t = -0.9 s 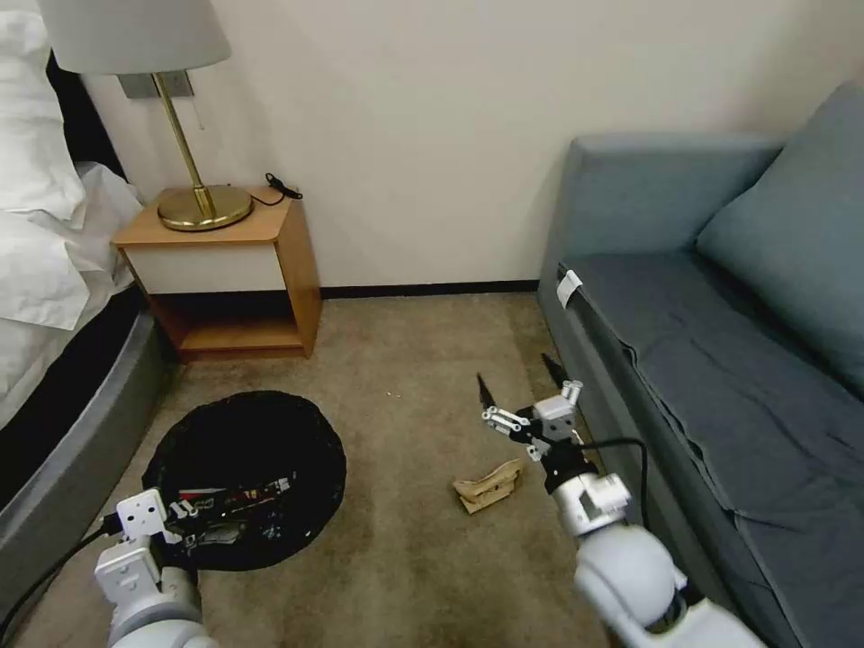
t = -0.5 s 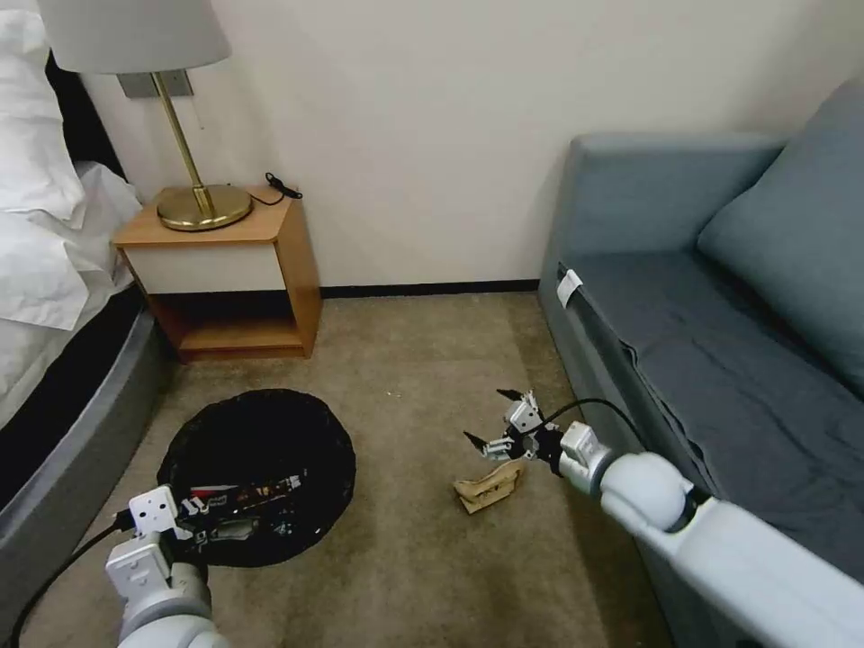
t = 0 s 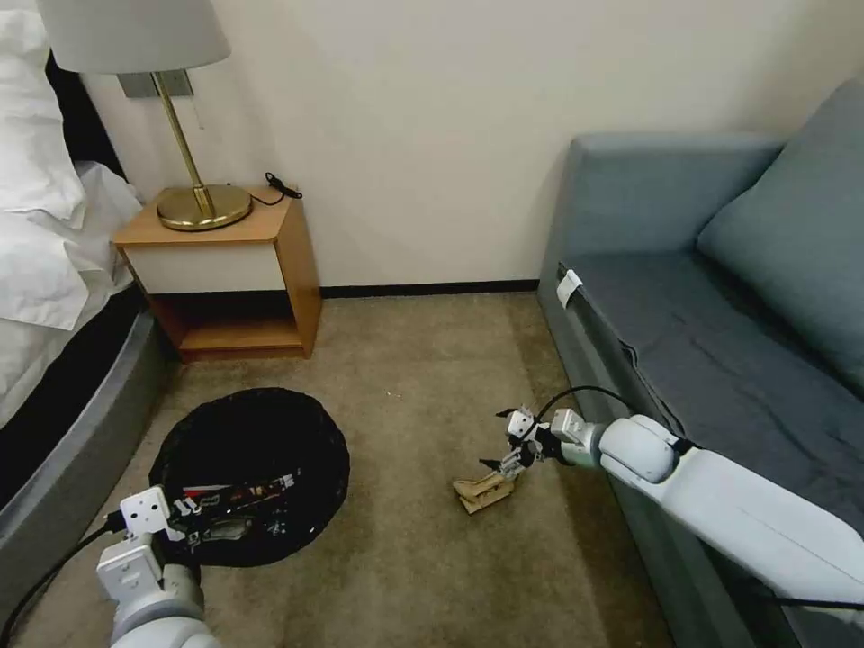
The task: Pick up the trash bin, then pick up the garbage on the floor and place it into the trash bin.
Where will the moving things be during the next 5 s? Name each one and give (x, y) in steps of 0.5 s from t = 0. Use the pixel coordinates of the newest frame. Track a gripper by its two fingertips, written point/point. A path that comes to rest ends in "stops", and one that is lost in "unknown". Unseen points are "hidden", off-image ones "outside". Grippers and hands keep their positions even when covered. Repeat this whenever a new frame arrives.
crumpled brown paper bag: (489, 486) (489, 486) (489, 486) (489, 486) (488, 487) (486, 488) (489, 484) (498, 460) (456, 378) (302, 371) (234, 436)
robot's left gripper: (173, 490)/(176, 489) (173, 494)/(176, 493) (171, 498)/(174, 497) (170, 503)/(172, 502) (167, 502)/(170, 501) (168, 502)/(171, 501) (172, 501)/(174, 500) (178, 497)/(181, 495) (181, 496)/(184, 495) (186, 494)/(189, 493) (194, 488)/(197, 487)
robot's right gripper: (501, 415)/(484, 460) (494, 434)/(495, 480) (510, 443)/(518, 487) (489, 459)/(498, 501) (496, 465)/(504, 500) (499, 479)/(503, 500) (500, 489)/(500, 491) (506, 467)/(506, 467) (474, 393)/(474, 393) (308, 375)/(308, 376) (253, 465)/(253, 465)

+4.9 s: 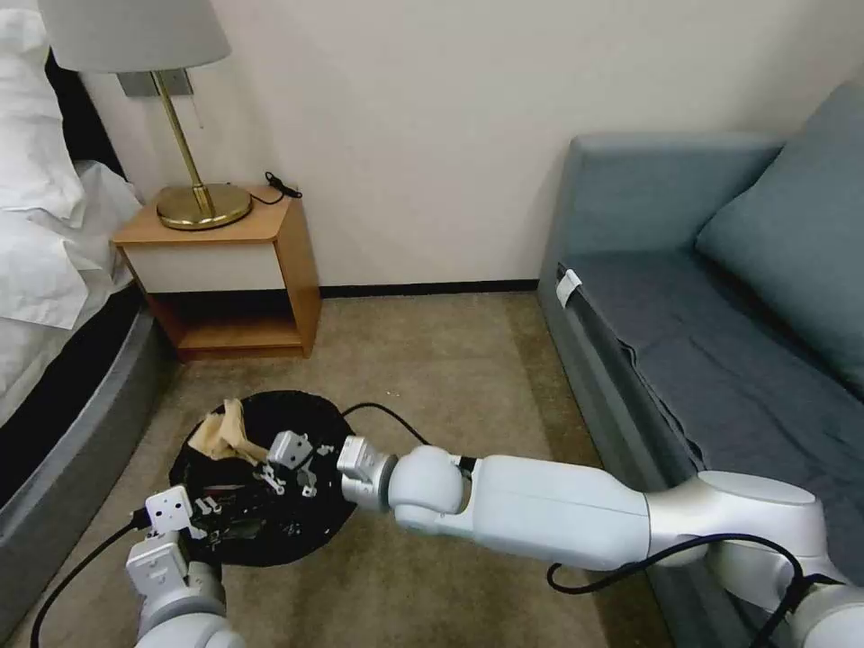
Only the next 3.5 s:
trash bin with black liner: (265, 479) (265, 477) (270, 477) (281, 488) (286, 509) (282, 515) (273, 510) (275, 509)
crumpled brown paper bag: (228, 435) (259, 441) (266, 479) (274, 504) (287, 522) (288, 528) (282, 524) (281, 522)
robot's left gripper: (193, 489)/(196, 488) (192, 489)/(194, 487) (195, 490)/(197, 489) (210, 499)/(213, 498) (218, 530)/(221, 528) (221, 543)/(223, 542) (182, 524)/(216, 504) (156, 491)/(225, 465)
robot's right gripper: (243, 461)/(243, 461) (271, 443)/(259, 467) (284, 417)/(256, 475) (289, 368)/(257, 430) (320, 325)/(281, 383) (357, 324)/(316, 377) (392, 324)/(348, 370) (430, 315)/(380, 352)

